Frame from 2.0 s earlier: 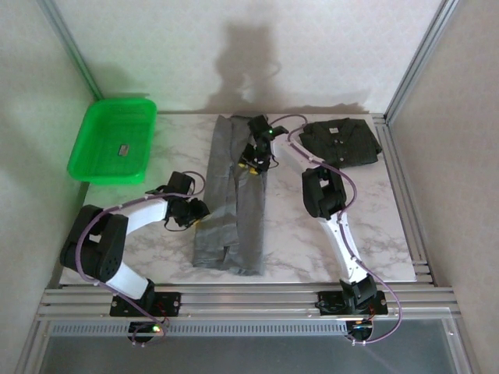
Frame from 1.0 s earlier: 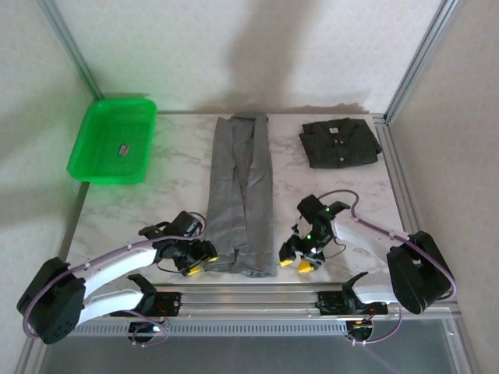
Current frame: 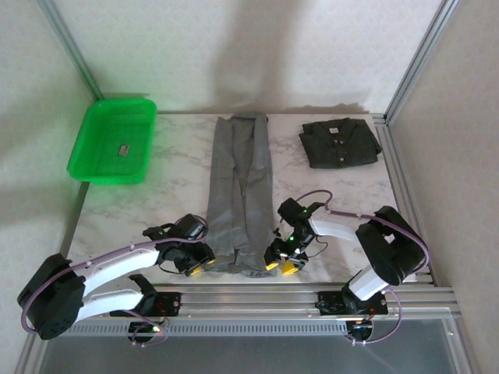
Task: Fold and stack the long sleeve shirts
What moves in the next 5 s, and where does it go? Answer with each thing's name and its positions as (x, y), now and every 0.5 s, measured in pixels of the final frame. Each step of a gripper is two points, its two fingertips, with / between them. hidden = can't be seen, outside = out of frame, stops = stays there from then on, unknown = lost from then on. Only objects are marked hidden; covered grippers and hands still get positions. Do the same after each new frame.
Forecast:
grey long sleeve shirt: (240, 198) (241, 197) (241, 197) (241, 196) (241, 185) (240, 168) (239, 162) (238, 160) stops
robot's left gripper: (201, 268)/(212, 261) (213, 260)/(222, 255) (219, 255)/(223, 252) (219, 257)/(220, 256) (221, 235)/(221, 235) (212, 195)/(213, 194) (205, 176)/(206, 176) (206, 162)/(207, 162) (209, 157)/(210, 157) (211, 151)/(212, 151) (213, 151)/(214, 150)
robot's right gripper: (268, 269)/(282, 272) (260, 267)/(273, 269) (264, 271)/(277, 273) (270, 272)/(270, 272) (265, 247)/(265, 247) (266, 207)/(266, 207) (267, 178)/(267, 178) (266, 166)/(266, 166) (267, 162)/(267, 162) (267, 156)/(267, 156) (266, 155)/(266, 155)

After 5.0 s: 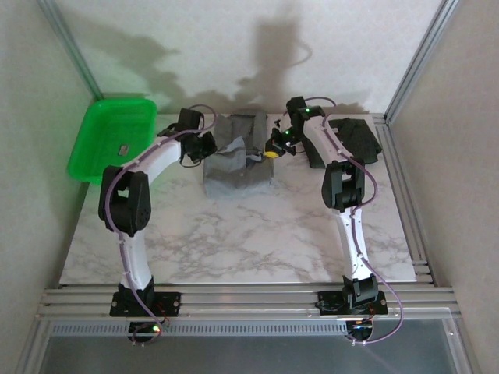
grey long sleeve shirt: (239, 157) (240, 156) (240, 155) (240, 155) (241, 155) (241, 155) (241, 155) (242, 157) (244, 161) (247, 166) (250, 172)
robot's left gripper: (213, 150)/(214, 150) (216, 146)/(217, 146) (204, 115)/(222, 103) (257, 155)/(258, 155) (267, 155)/(267, 155) (267, 152)/(267, 151) (264, 152)/(264, 152) (262, 158)/(262, 158) (257, 156)/(257, 156) (256, 156)/(256, 156) (263, 146)/(264, 146)
robot's right gripper: (266, 155)/(266, 155) (268, 147)/(269, 148) (270, 130)/(282, 138) (286, 174)/(290, 179) (278, 178)/(284, 187) (270, 180)/(276, 190) (270, 182)/(274, 189) (269, 186)/(270, 189) (271, 193)/(271, 193) (278, 206)/(278, 206) (282, 213)/(282, 213)

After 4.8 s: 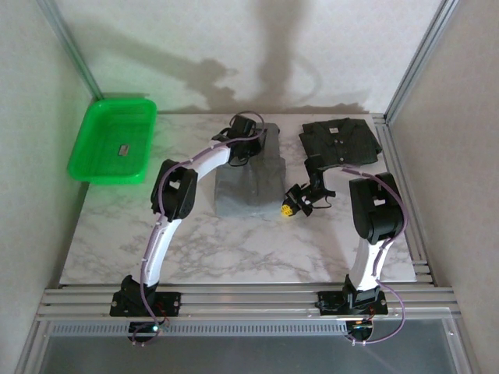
robot's left gripper: (259, 149)/(260, 149) (277, 162)/(278, 162) (280, 193)/(281, 193) (285, 184)/(285, 184) (290, 142)/(298, 138) (252, 188)/(252, 188) (240, 206)/(241, 205) (235, 204)/(246, 197) (217, 225)/(230, 214) (224, 223)/(234, 213) (225, 223)/(232, 215)
robot's right gripper: (282, 212)/(282, 212) (282, 212)/(282, 212) (282, 212)/(282, 212) (290, 218)/(291, 219) (300, 210)/(309, 219) (274, 193)/(274, 193) (280, 211)/(280, 211) (279, 207)/(286, 212) (289, 214)/(301, 222) (285, 214)/(295, 223) (287, 216)/(293, 221)

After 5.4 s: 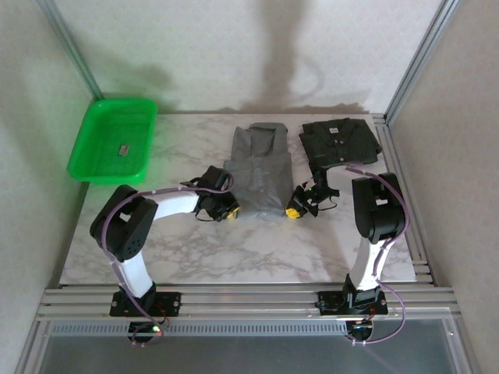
grey long sleeve shirt: (260, 172) (261, 177) (265, 188) (269, 188) (271, 175) (270, 167) (271, 161) (271, 159) (270, 159) stops
robot's left gripper: (233, 212)/(236, 209) (231, 211)/(231, 210) (229, 225)/(229, 225) (232, 191)/(232, 191) (238, 172)/(238, 172) (243, 156)/(243, 156) (247, 143)/(247, 143) (251, 137)/(251, 137) (254, 136)/(254, 136) (244, 129)/(252, 119) (229, 97)/(235, 90)
robot's right gripper: (287, 214)/(288, 215) (291, 219)/(291, 219) (293, 246)/(293, 246) (292, 218)/(292, 219) (295, 193)/(295, 193) (298, 178)/(298, 178) (300, 167)/(300, 167) (302, 158)/(302, 158) (304, 156)/(304, 156) (303, 143)/(307, 152) (314, 118)/(317, 124)

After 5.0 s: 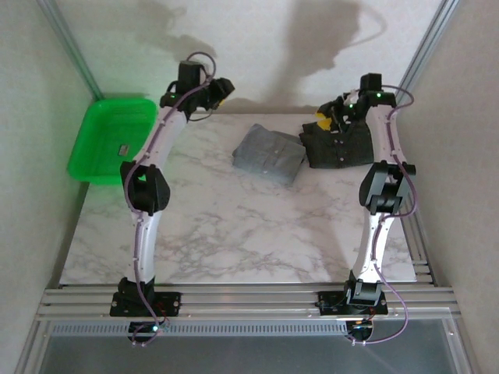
grey long sleeve shirt: (269, 155) (269, 155) (267, 155) (265, 156) (264, 155) (264, 156) (264, 157) (264, 157) (264, 157) (264, 157) (258, 155)
robot's left gripper: (228, 97)/(235, 90) (267, 132)/(267, 132) (252, 145)/(252, 145) (251, 119)/(255, 115) (258, 159)/(258, 158) (250, 165)/(250, 165) (243, 157)/(251, 149) (233, 125)/(249, 117) (229, 136)/(247, 130) (239, 143)/(255, 140) (254, 143)/(254, 143)
robot's right gripper: (315, 117)/(318, 123) (288, 155)/(289, 157) (286, 158)/(289, 162) (279, 145)/(281, 148) (267, 173)/(267, 173) (269, 176)/(270, 176) (280, 167)/(287, 177) (290, 154)/(304, 165) (280, 155)/(294, 165) (281, 150)/(295, 161) (288, 163)/(303, 174)

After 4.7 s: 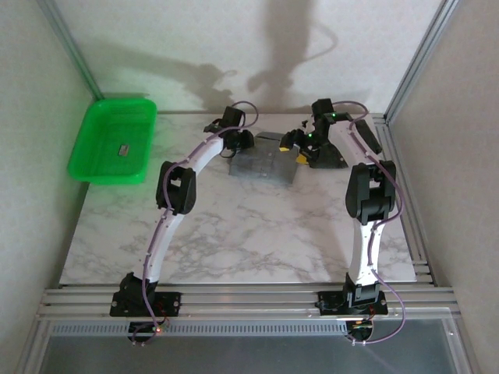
grey long sleeve shirt: (264, 157) (254, 154) (245, 165) (233, 185) (225, 189) (231, 193) (238, 196) (199, 171) (216, 187) (231, 201) (231, 203)
robot's left gripper: (246, 144)/(253, 143) (247, 138)/(248, 138) (234, 151)/(234, 151) (219, 158)/(220, 158) (199, 141)/(200, 141) (225, 144)/(226, 144) (243, 169)/(244, 169) (191, 143)/(191, 143) (239, 180)/(240, 181) (254, 184)/(275, 195) (197, 154)/(224, 149)
robot's right gripper: (282, 150)/(297, 160) (294, 165)/(308, 176) (294, 166)/(307, 176) (290, 165)/(304, 176) (286, 166)/(300, 177) (289, 165)/(302, 177) (308, 161)/(320, 175) (306, 162)/(317, 176) (305, 164)/(315, 179) (310, 164)/(321, 178) (296, 176)/(309, 190)

